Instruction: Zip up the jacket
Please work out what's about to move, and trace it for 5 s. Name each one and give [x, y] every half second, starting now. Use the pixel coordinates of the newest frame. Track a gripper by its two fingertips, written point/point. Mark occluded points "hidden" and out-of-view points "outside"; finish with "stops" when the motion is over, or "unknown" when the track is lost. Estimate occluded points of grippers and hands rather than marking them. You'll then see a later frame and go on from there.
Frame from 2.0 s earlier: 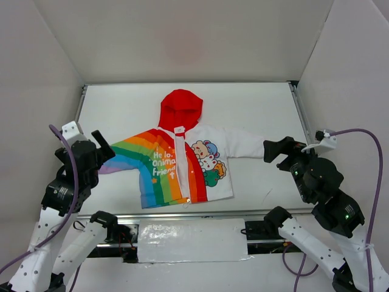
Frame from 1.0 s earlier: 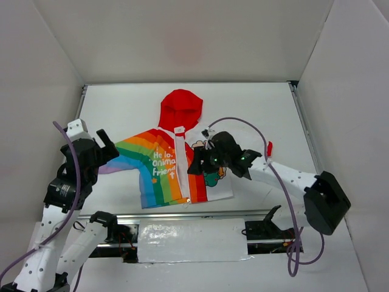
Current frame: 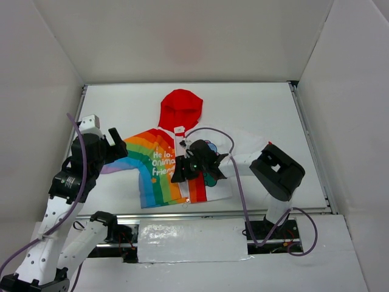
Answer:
robot's left gripper: [101, 149]/[124, 143] [102, 149]/[124, 144] [118, 153]/[138, 149] [154, 184]/[163, 180] [161, 185]/[166, 183] [162, 183]/[167, 182] [164, 187]/[167, 186] [166, 187]/[166, 187] [167, 184]/[167, 184] stops
robot's right gripper: [171, 181]/[178, 179] [175, 186]/[176, 185] [171, 180]/[171, 180] [164, 171]/[164, 171] [165, 174]/[165, 174] [165, 174]/[165, 174] [165, 175]/[165, 175] [165, 175]/[165, 175] [169, 182]/[171, 183] stops

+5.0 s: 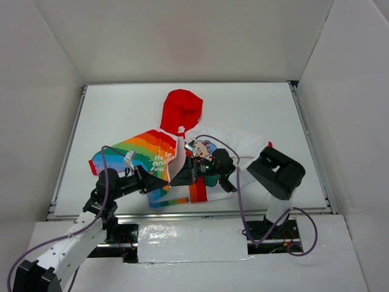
robot's left gripper: [167, 182]/[167, 182] [167, 183]/[168, 183] [166, 188]/[168, 187] [167, 188]/[169, 187] [166, 190]/[170, 188] [168, 186]/[169, 185] [169, 185]/[169, 185] [169, 186]/[169, 186] [169, 185]/[169, 185] [165, 185]/[166, 184] [163, 184]/[163, 184]
robot's right gripper: [169, 184]/[170, 184] [169, 185]/[169, 185] [172, 186]/[172, 186] [172, 187]/[172, 187] [171, 187]/[171, 187] [170, 187]/[170, 187] [169, 186]/[169, 186] [170, 187]/[170, 187] [170, 185]/[172, 185] [185, 182]/[192, 182] [194, 196]/[203, 193]

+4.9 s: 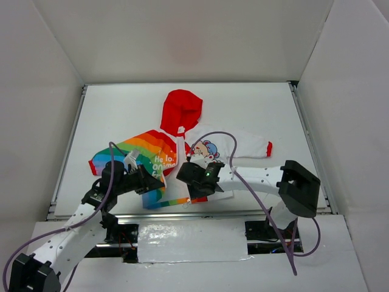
robot's left gripper: [163, 184]/[163, 184] [162, 186]/[163, 186] [162, 187]/[163, 186] [163, 187]/[163, 187] [163, 187]/[163, 186] [164, 187]/[165, 187] [168, 179]/[168, 179] [167, 179]/[168, 179] [167, 173]/[167, 173] stops
robot's right gripper: [194, 196]/[203, 193] [192, 198]/[199, 195] [192, 201]/[199, 198] [193, 200]/[194, 200] [194, 199]/[194, 199] [192, 189]/[192, 189] [189, 192]/[189, 192] [188, 166]/[188, 166] [185, 171]/[185, 171] [186, 180]/[186, 180] [180, 176]/[180, 176]

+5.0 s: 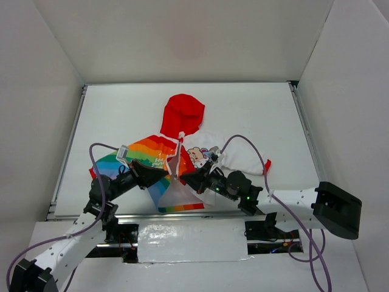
robot's left gripper: [167, 170]/[167, 171] [166, 170]/[166, 170] [167, 171]/[167, 171] [168, 173]/[168, 173] [170, 178]/[170, 179] [168, 182]/[168, 183] [170, 185]/[170, 185] [172, 187]/[172, 188] [173, 188]/[173, 188] [174, 193]/[174, 193] [174, 195]/[174, 195]
robot's right gripper: [180, 176]/[180, 176] [179, 176]/[179, 176] [176, 175]/[176, 175] [176, 175]/[176, 175] [177, 178]/[177, 178] [174, 183]/[174, 183] [177, 182]/[177, 182] [178, 182]/[178, 182] [180, 185]/[180, 185] [180, 191]/[180, 191] [177, 195]/[180, 193]

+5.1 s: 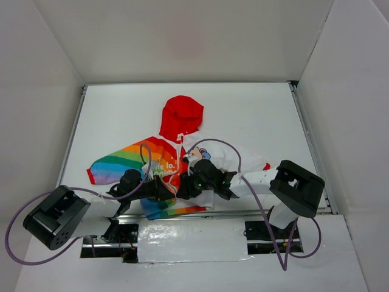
robot's right gripper: [176, 195]/[181, 193] [178, 200]/[184, 197] [176, 206]/[180, 203] [176, 201]/[182, 197] [175, 200]/[179, 197] [176, 200]/[177, 199] [175, 203]/[176, 203] [175, 204]/[175, 204] [174, 203]/[174, 203] [173, 199]/[173, 199] [175, 196]/[175, 196]

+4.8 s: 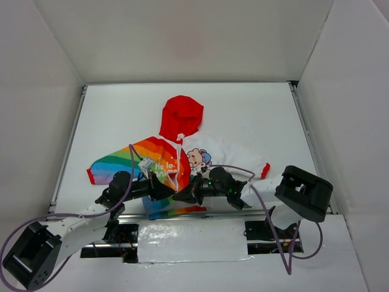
robot's right gripper: [173, 198]/[173, 198] [178, 195]/[178, 195] [181, 195]/[182, 200] [179, 196]/[182, 203] [184, 199]/[189, 201] [180, 201]/[185, 201] [179, 199]/[182, 199] stops

